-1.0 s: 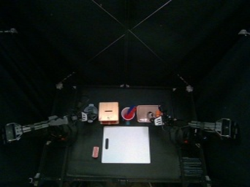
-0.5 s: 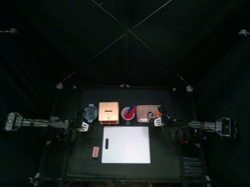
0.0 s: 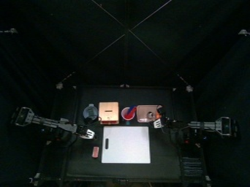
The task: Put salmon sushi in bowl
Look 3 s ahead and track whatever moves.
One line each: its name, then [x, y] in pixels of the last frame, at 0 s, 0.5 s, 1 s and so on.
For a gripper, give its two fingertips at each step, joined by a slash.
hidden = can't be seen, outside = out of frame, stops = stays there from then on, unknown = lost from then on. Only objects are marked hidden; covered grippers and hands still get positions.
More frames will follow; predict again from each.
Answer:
salmon sushi piece: [95, 152] [95, 152] [95, 152] [95, 150] [94, 139] [92, 125] [90, 114]
robot's left gripper: [90, 140]/[97, 142] [90, 147]/[97, 150] [93, 150]/[101, 153] [94, 147]/[100, 150] [91, 127]/[97, 128] [89, 113]/[94, 112] [86, 113]/[92, 111]

